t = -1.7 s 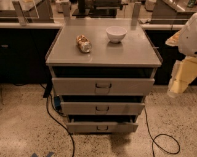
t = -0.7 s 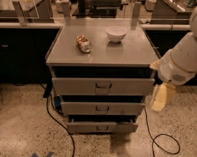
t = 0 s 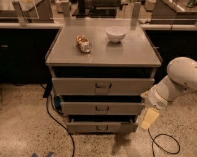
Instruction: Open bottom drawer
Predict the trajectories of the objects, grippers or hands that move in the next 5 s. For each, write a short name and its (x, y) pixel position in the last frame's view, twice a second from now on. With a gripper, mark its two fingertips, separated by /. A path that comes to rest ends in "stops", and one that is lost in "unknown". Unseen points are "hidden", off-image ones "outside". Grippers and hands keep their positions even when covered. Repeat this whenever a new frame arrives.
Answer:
robot gripper with yellow fingers: (143, 130)/(142, 96) (141, 130)/(142, 96) (131, 141)/(137, 106) (119, 151)/(130, 118) (110, 152)/(126, 123) (110, 147)/(122, 119) (109, 141)/(118, 115) (109, 142)/(117, 115) (108, 144)/(117, 117) (108, 144)/(115, 118) (106, 144)/(110, 119)

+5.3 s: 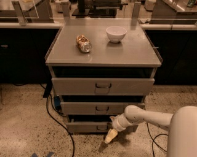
gray drawer with black handle: (102, 123) (102, 123) (102, 123) (102, 123) (102, 123) (102, 123) (102, 123) (102, 123) (102, 124) (102, 126) (102, 129)
robot gripper with yellow fingers: (106, 142)/(110, 117) (106, 142)/(110, 118) (106, 144)/(110, 120) (106, 150)/(111, 126) (106, 150)/(112, 126) (106, 146)/(111, 123) (106, 143)/(111, 121) (105, 141)/(110, 119) (104, 141)/(110, 122) (105, 144)/(110, 126) (104, 147)/(110, 130)

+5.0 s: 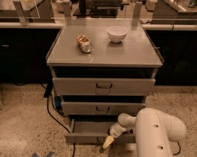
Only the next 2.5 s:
gray drawer with black handle: (102, 129) (102, 130) (103, 136) (103, 137) (103, 139) (103, 140)
robot gripper with yellow fingers: (104, 147)/(110, 130) (106, 151)/(111, 132) (107, 156)/(112, 139) (108, 156)/(113, 140) (111, 156)/(115, 145) (113, 156)/(116, 147)

